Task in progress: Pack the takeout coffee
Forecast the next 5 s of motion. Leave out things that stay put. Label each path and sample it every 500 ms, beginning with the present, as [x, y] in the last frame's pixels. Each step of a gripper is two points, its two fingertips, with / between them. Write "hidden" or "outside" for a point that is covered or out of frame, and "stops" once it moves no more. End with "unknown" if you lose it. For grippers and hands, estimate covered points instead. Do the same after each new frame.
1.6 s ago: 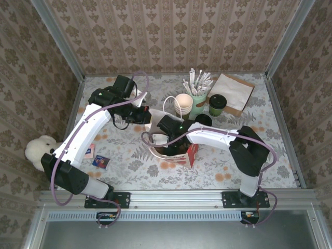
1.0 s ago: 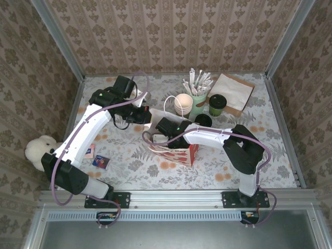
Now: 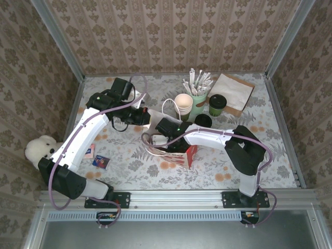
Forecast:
red and white paper bag: [171, 139] [171, 135] [171, 131] [170, 129] [170, 130] [172, 127] [175, 123] [175, 122] [169, 128] stops
brown cardboard cup carrier: [170, 145] [170, 143] [170, 142] [171, 140] [172, 138] hidden hidden hidden [169, 136] stops
robot's left gripper: [150, 121]/[150, 121] [150, 120]/[150, 120] [149, 117]/[149, 117] [146, 117]/[150, 117] [139, 108]/[149, 107] [115, 109]/[132, 104] [123, 118]/[139, 110] [136, 120]/[150, 113] [128, 114]/[141, 107] [115, 123]/[131, 114] [127, 141]/[142, 131]
robot's right gripper: [167, 156]/[168, 144] [159, 148]/[162, 134] [158, 140]/[163, 122] [158, 138]/[164, 120] [153, 130]/[161, 110] [175, 108]/[192, 88] [190, 105]/[207, 96] [181, 108]/[187, 105] [181, 114]/[184, 113] [178, 110]/[192, 106] [176, 114]/[181, 112]

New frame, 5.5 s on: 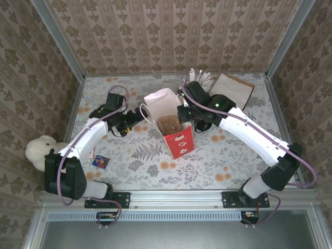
green coffee cup with black lid: hidden hidden [217, 105] [217, 105] [217, 105] [217, 105] [225, 121] [216, 134] [212, 137] stops
robot's left gripper: [132, 128]/[145, 118] [132, 128]/[146, 118] [125, 122]/[140, 111] [118, 116]/[132, 106] [108, 112]/[123, 102] [108, 111]/[123, 101] [110, 111]/[125, 101] [117, 110]/[131, 102] stops
robot's right gripper: [181, 113]/[182, 112] [178, 114]/[192, 112] [205, 98]/[227, 97] [222, 100]/[239, 108] [211, 97]/[227, 102] [213, 100]/[226, 104] [220, 115]/[234, 119] [211, 130]/[224, 131] [206, 133]/[223, 133] [207, 128]/[226, 133] [206, 130]/[225, 136]

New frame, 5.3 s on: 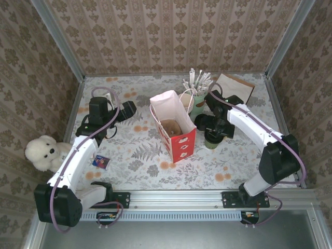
green coffee cup with black lid: [213, 138] [214, 138] [214, 139] [214, 139] [217, 129] [221, 116] [219, 92] [212, 94] [201, 106] [177, 119] [174, 122]
robot's left gripper: [117, 112]/[132, 106] [118, 115]/[133, 109] [118, 115]/[133, 109] [118, 115]/[133, 109] [117, 114]/[133, 108] [118, 95]/[134, 91] [134, 97]/[151, 98] [139, 103]/[152, 104] [143, 105]/[153, 107] [145, 108]/[150, 109] [143, 109]/[152, 111]
robot's right gripper: [205, 131]/[224, 136] [206, 134]/[225, 138] [206, 137]/[225, 141] [206, 136]/[225, 141] [209, 136]/[225, 139] [215, 118]/[232, 119] [215, 86]/[235, 87] [203, 93]/[222, 95] [194, 108]/[213, 108] [170, 119]/[188, 117] [164, 120]/[183, 117]

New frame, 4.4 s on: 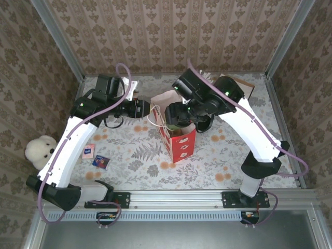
green coffee cup with black lid: [178, 119] [174, 122] [172, 125] [171, 125] [173, 125] [173, 127] [174, 129] [175, 130] [177, 131] stops
robot's left gripper: [145, 108]/[151, 109] [146, 109]/[149, 110] [145, 114]/[156, 116] [135, 113]/[148, 113] [146, 106]/[156, 109] [150, 109]/[154, 110] [153, 109]/[155, 109] [156, 105]/[158, 105] [162, 102]/[163, 102] [153, 92]/[162, 93] [136, 111]/[150, 107]
robot's right gripper: [171, 118]/[190, 116] [165, 120]/[184, 117] [165, 124]/[182, 120] [162, 128]/[179, 123] [166, 128]/[181, 122] [169, 130]/[184, 123] [167, 134]/[181, 125] [168, 135]/[180, 123] [170, 138]/[183, 127] [173, 134]/[188, 127] [172, 133]/[187, 127]

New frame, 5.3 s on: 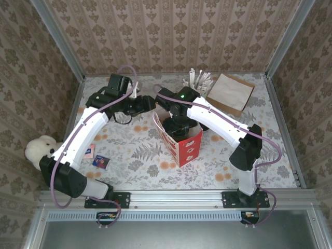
robot's left gripper: [146, 110]/[155, 106] [152, 108]/[157, 106] [157, 105]/[162, 103] [151, 98]/[160, 98] [164, 92]/[169, 97] [170, 98]/[173, 102] [171, 100]/[171, 100] stops
robot's right gripper: [172, 133]/[187, 127] [171, 134]/[186, 128] [170, 133]/[186, 128] [170, 134]/[186, 130] [171, 139]/[187, 135] [171, 140]/[187, 136] [171, 141]/[187, 137] [173, 143]/[189, 139] [174, 146]/[190, 143] stops

